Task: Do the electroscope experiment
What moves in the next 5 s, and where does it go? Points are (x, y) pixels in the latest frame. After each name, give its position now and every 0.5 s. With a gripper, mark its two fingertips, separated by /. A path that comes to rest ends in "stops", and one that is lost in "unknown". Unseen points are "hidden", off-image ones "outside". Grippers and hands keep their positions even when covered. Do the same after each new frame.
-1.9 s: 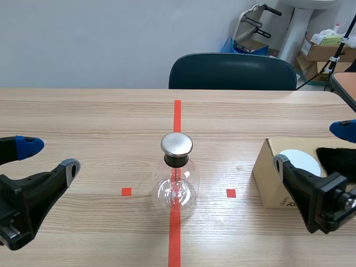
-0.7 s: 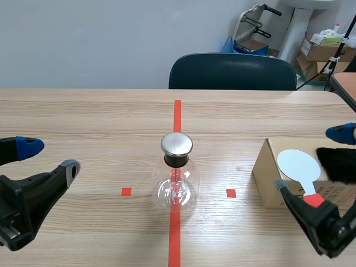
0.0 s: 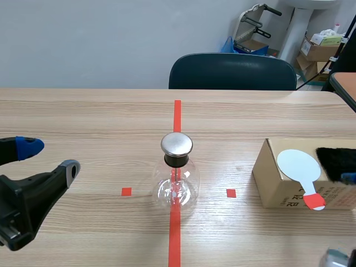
robot's left gripper: (46, 147)/(76, 162) (51, 150)/(80, 167) (69, 160)/(93, 187) (78, 162)/(98, 195) (85, 169)/(103, 207) (84, 167)/(101, 208) (94, 187)/(108, 236) stops
robot's right gripper: (332, 259)/(346, 188) (309, 242)/(322, 194) (294, 222)/(304, 178) (299, 211)/(312, 178) (306, 196)/(306, 195) stops

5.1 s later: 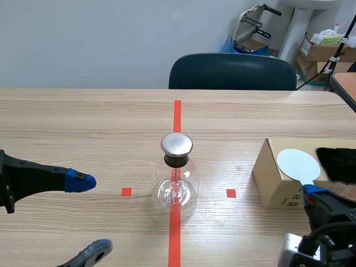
white plastic paddle with red-taped handle: (302, 175) (302, 175) (302, 175) (303, 173) (311, 157) (295, 111) (258, 121) (250, 125) stops
robot's left gripper: (94, 187)/(108, 236) (94, 189)/(107, 238) (94, 189)/(107, 238) (92, 186)/(109, 230) (97, 196)/(98, 198) (112, 202)/(112, 202) (125, 186)/(125, 186) (143, 201)/(143, 201) stops
robot's right gripper: (306, 196)/(306, 195) (306, 196)/(306, 195) (306, 196)/(306, 195) (306, 196)/(306, 195) (316, 175)/(316, 174) (273, 124)/(274, 123) (249, 143)/(250, 143) stops

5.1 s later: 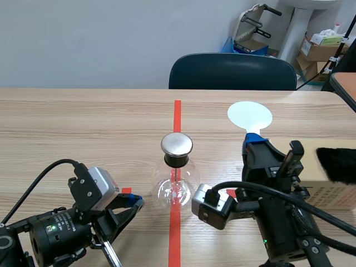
white plastic paddle with red-taped handle: (251, 126) (250, 126) (250, 126) (251, 126) (241, 128) (197, 139) (181, 145) (210, 135) (247, 126) (263, 125) (225, 130)
robot's right gripper: (249, 143)/(249, 143) (248, 143)/(249, 143) (248, 143)/(249, 143) (249, 143)/(249, 143) (245, 144)/(245, 143) (198, 159)/(198, 159) (184, 168)/(184, 167) (197, 160)/(197, 159) (249, 143)/(250, 142) (266, 142)/(267, 141) (222, 149)/(222, 148)

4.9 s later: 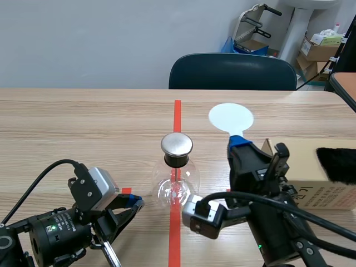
white plastic paddle with red-taped handle: (233, 127) (190, 142) (182, 145) (210, 138) (256, 127) (267, 125) (267, 125) (266, 125) (274, 125) (317, 129) (351, 136)
robot's left gripper: (142, 202)/(142, 202) (142, 201)/(142, 201) (142, 201)/(142, 201) (142, 201)/(142, 201) (142, 201)/(142, 201) (142, 201)/(142, 201) (142, 201)/(142, 201) (142, 201)/(142, 201) (142, 201)/(142, 201) (139, 201)/(139, 201) (123, 201)/(125, 205)
robot's right gripper: (234, 146)/(234, 145) (193, 162)/(193, 161) (189, 164)/(189, 164) (218, 150)/(218, 150) (258, 142)/(258, 142) (263, 142)/(264, 141) (263, 142)/(264, 141) (262, 142)/(263, 141) (261, 142)/(261, 141) (298, 150)/(298, 149) outside

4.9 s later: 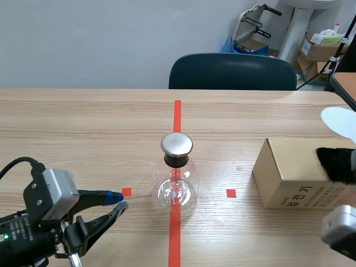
white plastic paddle with red-taped handle: (351, 131) (353, 155) (355, 178) (351, 186) (345, 191) (341, 194) (345, 194) (350, 194) (353, 194) hidden hidden
robot's left gripper: (123, 200)/(125, 203) (111, 215)/(123, 245) (106, 206)/(117, 258) (107, 214)/outside (107, 216)/outside (104, 218)/outside (103, 215)/outside (103, 214)/outside (103, 213)/outside (103, 204)/(116, 261) (101, 199)/(116, 254)
robot's right gripper: outside outside outside (354, 217)/(355, 217) (353, 220)/(354, 220) outside (353, 221)/(353, 220) (347, 222)/(347, 222) (339, 224)/(340, 223) stops

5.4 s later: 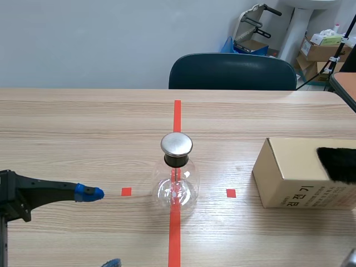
robot's left gripper: (101, 199)/(116, 254) (101, 199)/(116, 254) (101, 199)/(116, 254) (101, 199)/(116, 254) (101, 199)/(116, 254) (101, 199)/(116, 254) (101, 199)/(116, 254) (101, 199)/(116, 254) (101, 199)/(116, 254) (101, 199)/(116, 254) (107, 203)/(123, 253)
robot's right gripper: outside outside outside outside (342, 223)/(342, 222) (341, 223)/(341, 223) outside outside outside outside outside

